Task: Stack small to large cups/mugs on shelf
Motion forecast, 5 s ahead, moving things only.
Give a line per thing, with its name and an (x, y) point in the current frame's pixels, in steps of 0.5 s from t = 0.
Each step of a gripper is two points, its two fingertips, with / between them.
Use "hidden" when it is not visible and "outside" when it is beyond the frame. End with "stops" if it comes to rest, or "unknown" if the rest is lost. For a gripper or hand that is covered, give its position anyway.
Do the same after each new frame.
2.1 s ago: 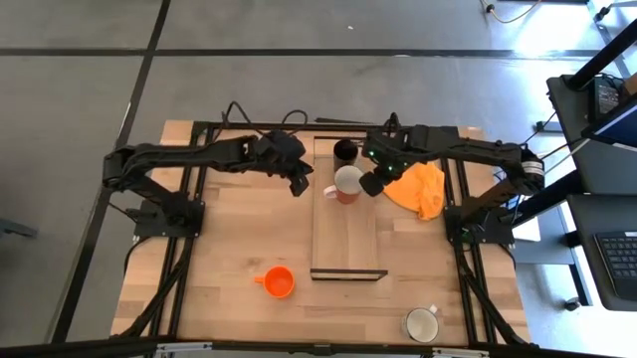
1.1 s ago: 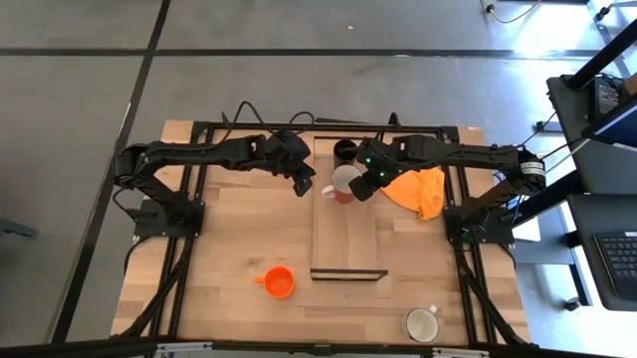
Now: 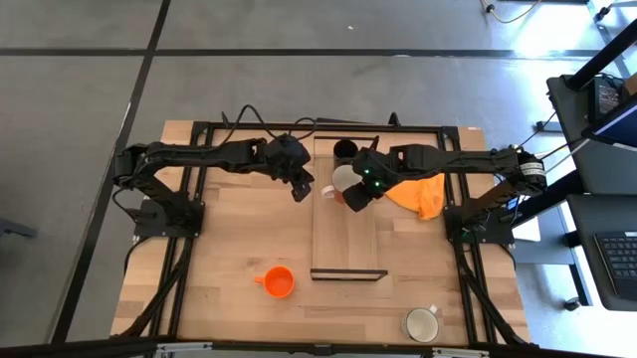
robot's left gripper: (313, 178)/(314, 180) (312, 177)/(313, 179) (312, 177)/(313, 179) (312, 177)/(313, 179) (313, 181)/(314, 183) (316, 193)/(317, 195) (325, 202)/(326, 204) (324, 194)/(325, 196) (322, 195)/(323, 196) (321, 199)/(322, 200) (318, 189)/(320, 190)
robot's right gripper: (355, 199)/(355, 198) (351, 201)/(351, 201) (350, 199)/(350, 199) (350, 197)/(351, 197) (350, 206)/(351, 206) (350, 206)/(350, 205) (351, 206)/(351, 206) (351, 206)/(351, 205) (351, 206)/(352, 205) (357, 209)/(357, 209) (400, 202)/(401, 202)

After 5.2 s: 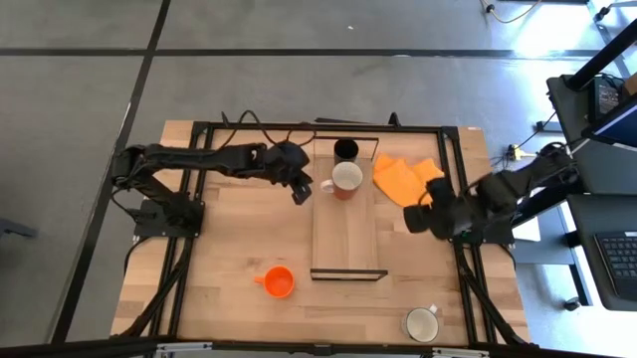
robot's left gripper: (311, 181)/(312, 182) (309, 176)/(310, 178) (309, 176)/(310, 178) (311, 182)/(312, 183) (315, 184)/(316, 186) (325, 189)/(325, 191) (325, 189)/(325, 191) (325, 185)/(326, 187) (325, 185)/(325, 187) (322, 202)/(322, 204) (319, 210)/(319, 212)
robot's right gripper: (416, 220)/(417, 220) (415, 280)/(416, 280) (384, 289)/(385, 289) (391, 213)/(392, 212) (423, 168)/(423, 167) (444, 188)/(443, 186) (415, 192)/(415, 190) (445, 217)/(445, 216) (447, 238)/(447, 237) (463, 284)/(464, 284) (445, 307)/(449, 306)

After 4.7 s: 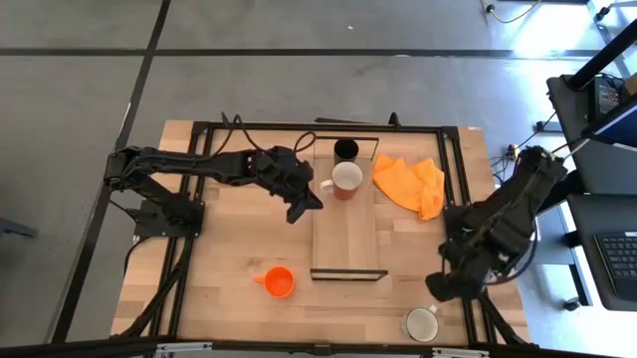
robot's right gripper: (457, 297)/(458, 297) (440, 311)/(448, 309) (430, 317)/(443, 314) (428, 314)/(436, 311) (426, 314)/(430, 311) (426, 314)/(430, 311) (426, 312)/(430, 309) stops

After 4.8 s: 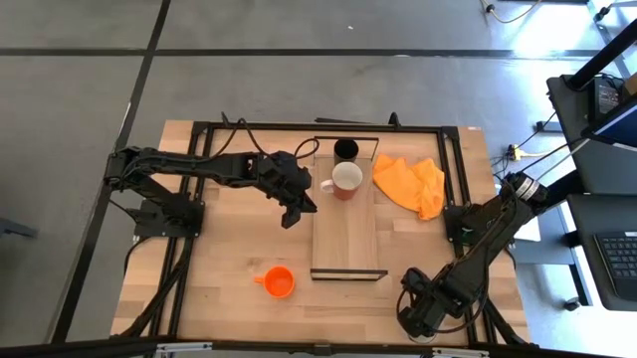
white mug with dark rim: (420, 325) (419, 323) (420, 326) (420, 326) (421, 326) (421, 325) hidden hidden hidden (418, 306) (408, 286)
robot's right gripper: (422, 313)/(425, 310) (422, 309)/(425, 305) (419, 313)/(423, 309) (415, 303)/(419, 301) (443, 298)/(449, 295) (435, 321)/(440, 319) (432, 320)/(437, 318) (432, 320)/(437, 318) (435, 316)/(436, 316) (433, 304)/(434, 303) (420, 280)/(422, 279)

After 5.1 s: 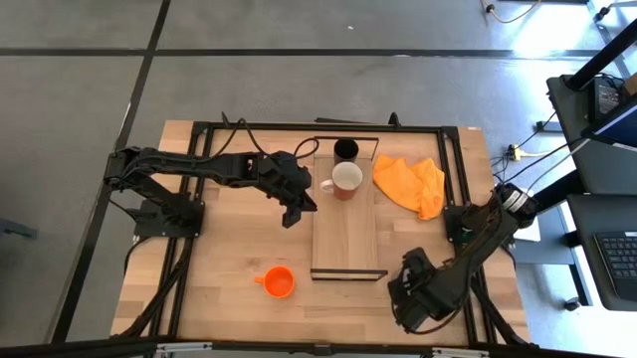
white mug with dark rim: (406, 281) (406, 268) (408, 258) (404, 249) (401, 241) (400, 238) stops
robot's right gripper: (420, 277)/(421, 276) (418, 266)/(420, 266) (419, 253)/(421, 253) (414, 245)/(415, 244) (409, 238)/(410, 238) (409, 232)/(416, 229) (405, 221)/(414, 218) (414, 215)/(424, 215) (398, 221)/(407, 221) (384, 226)/(393, 227) (384, 228)/(393, 228)

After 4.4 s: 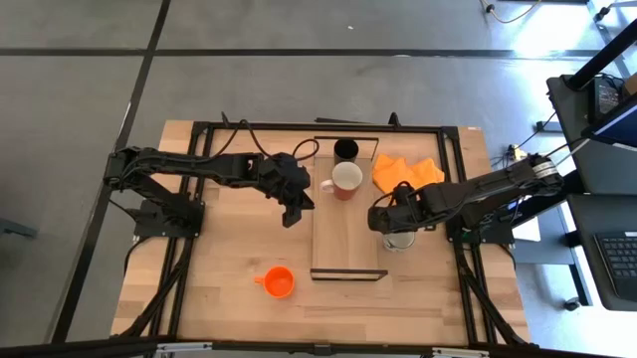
white mug with dark rim: (399, 236) (400, 236) (401, 236) (402, 235) (405, 233) (408, 233) (411, 235) (413, 237) hidden (416, 240) (416, 240)
robot's right gripper: (386, 224)/(395, 225) (384, 228)/(393, 228) (384, 231)/(393, 231) (388, 232)/(390, 232) (390, 233)/(392, 233) (396, 240)/(397, 239) (411, 251)/(411, 250) (414, 252)/(415, 251) (408, 254)/(412, 248) (407, 234)/(413, 231) (404, 225)/(414, 219)

